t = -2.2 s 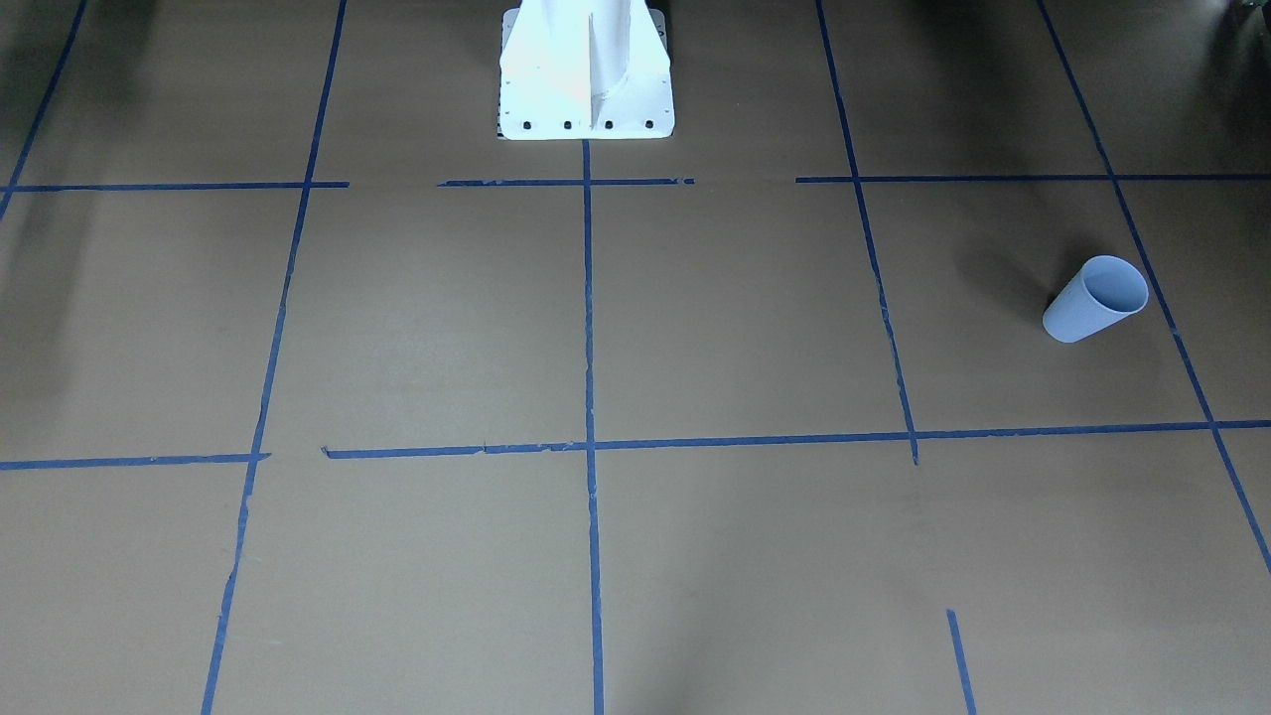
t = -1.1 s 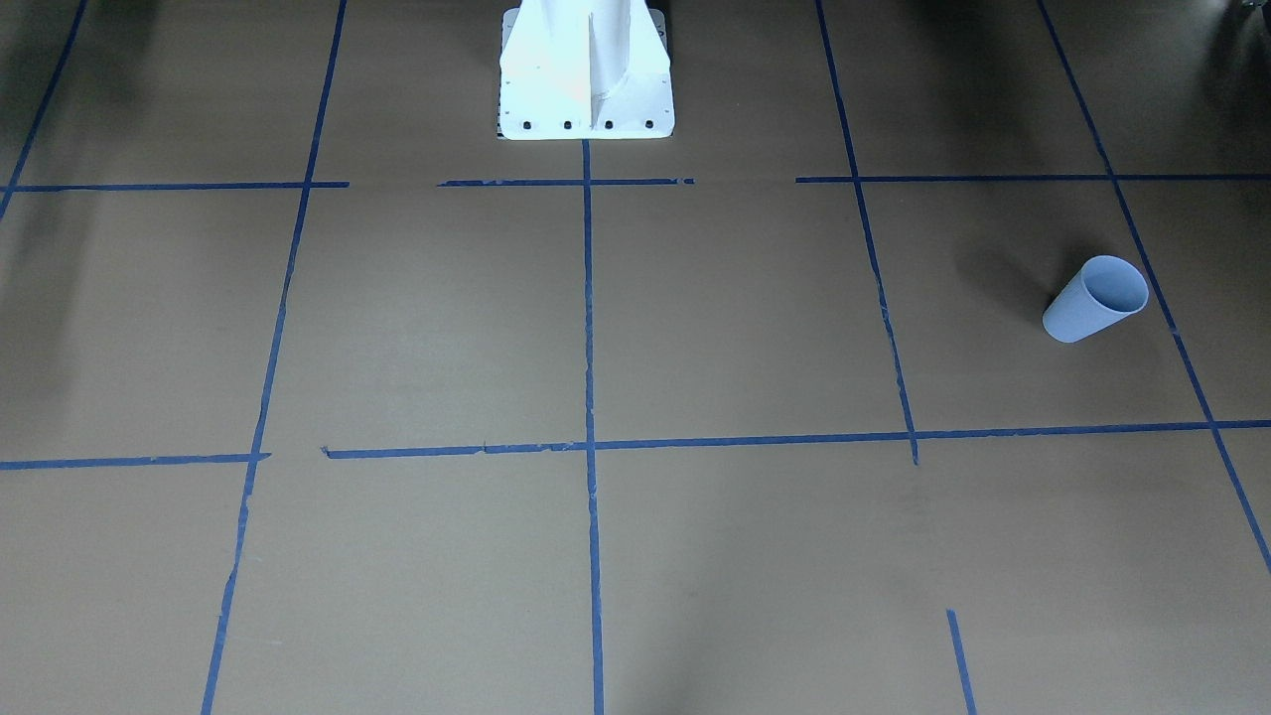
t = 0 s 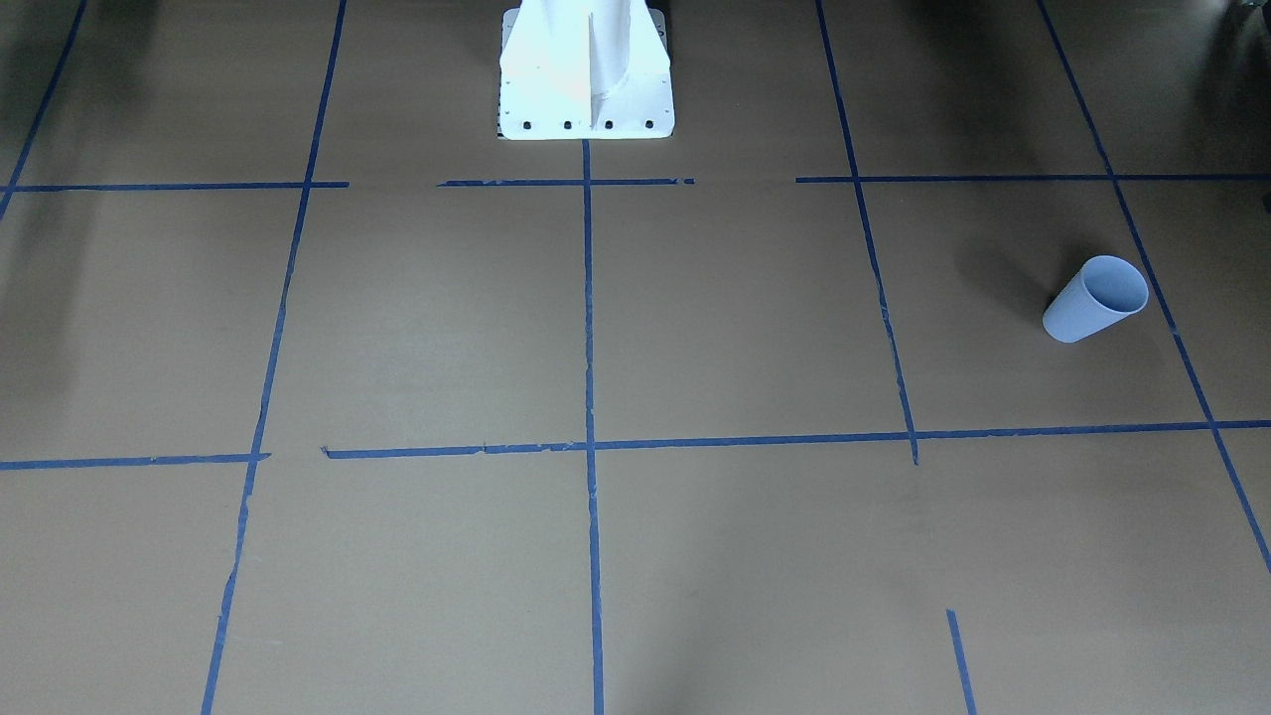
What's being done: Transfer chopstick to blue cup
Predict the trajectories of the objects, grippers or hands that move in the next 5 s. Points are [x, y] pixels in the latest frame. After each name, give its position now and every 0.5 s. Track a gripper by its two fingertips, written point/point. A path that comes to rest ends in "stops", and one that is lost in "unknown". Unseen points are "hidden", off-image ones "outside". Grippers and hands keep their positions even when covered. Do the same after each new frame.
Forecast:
blue cup: [1094, 300] [1094, 300] [1094, 300] [1047, 302] [951, 306] [856, 310] [738, 300] [620, 290] [589, 286] stops
robot's left gripper: outside/[1269, 207] outside/[1224, 219] [1215, 253]/[1152, 249] [1161, 291]/[1102, 290] [1101, 307]/[1079, 306] [893, 307]/[890, 307] [675, 277]/[671, 277] [631, 283]/[628, 283] [614, 279]/[611, 279] [625, 275]/[594, 273] [686, 240]/[613, 231]

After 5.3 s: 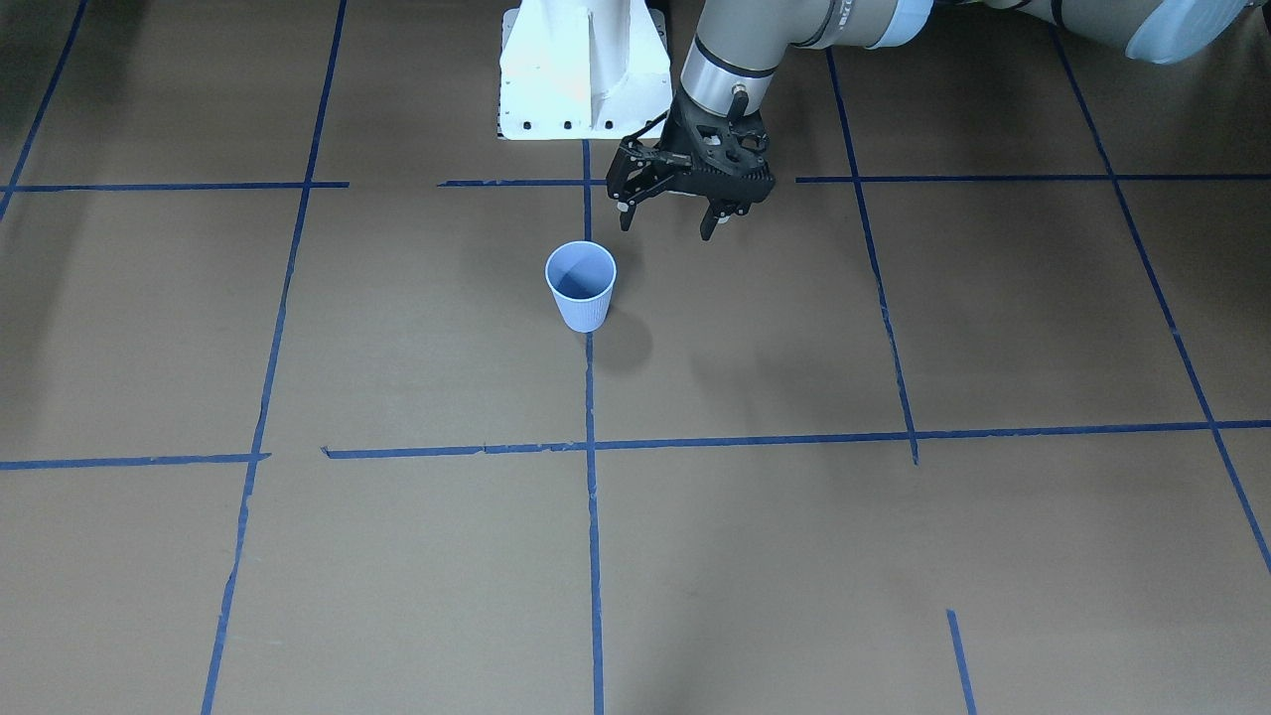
pink chopstick: hidden hidden hidden hidden hidden hidden hidden hidden hidden [6, 330] [222, 246]
robot's left gripper: [701, 234]/[629, 225] [706, 237]/[633, 229] [707, 238]/[635, 230] [708, 238]/[636, 230] [709, 238]/[637, 231] [709, 238]/[636, 231] [708, 238]/[636, 230] [710, 244]/[638, 237] [708, 243]/[636, 235] [724, 241]/[651, 233] [760, 241]/[686, 234]
robot's right gripper: outside outside outside outside outside outside outside outside outside outside [164, 157]/[159, 158]

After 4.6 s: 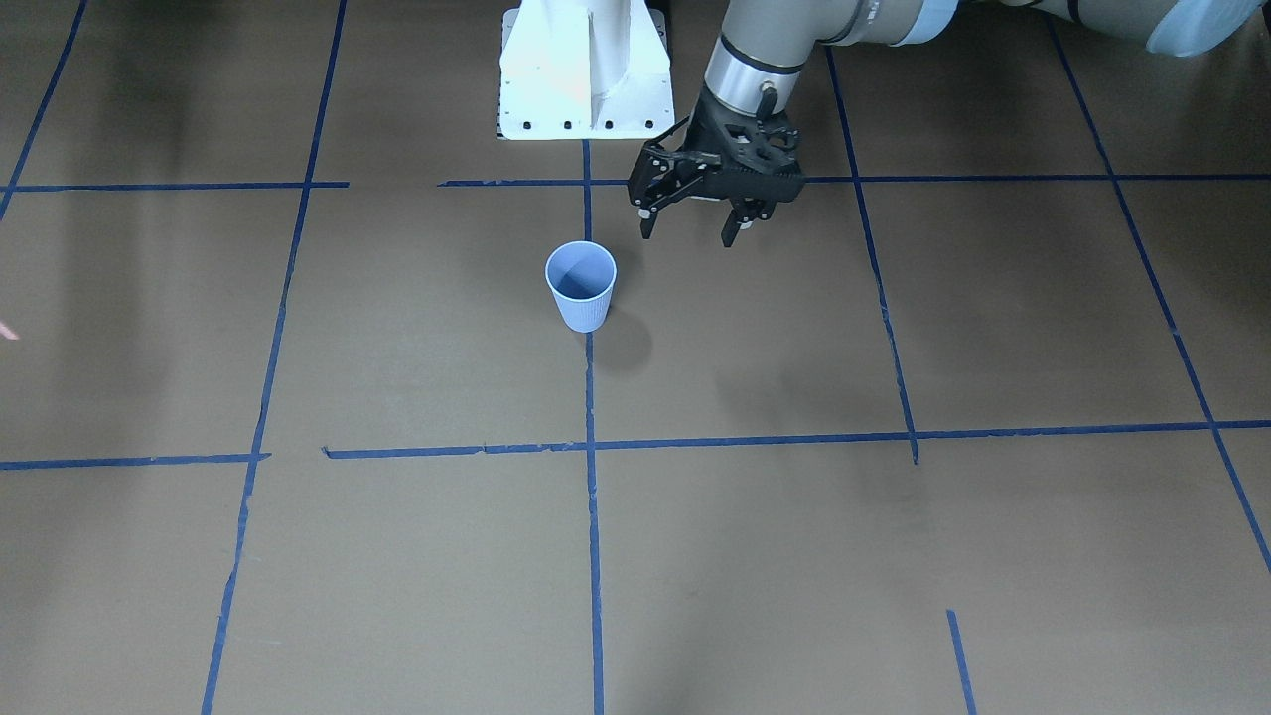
pink chopstick: [6, 330] [265, 230] [397, 205] [495, 198] [529, 220] [535, 230] [542, 241] stops
robot's left gripper: [733, 241]/[659, 233] [761, 242]/[687, 235] [765, 245]/[692, 240] [771, 246]/[698, 242] [769, 244]/[696, 239] [768, 245]/[696, 240] [789, 250]/[717, 246] [921, 253]/[847, 246] [1168, 255]/[1089, 236] outside/[1261, 242] outside
robot's right gripper: outside [219, 150]/[215, 151] [421, 107]/[416, 107] [479, 134]/[474, 134] [520, 163]/[515, 163] [546, 185]/[538, 185] [559, 183]/[512, 184] [314, 214]/[254, 208] [38, 278]/outside outside outside

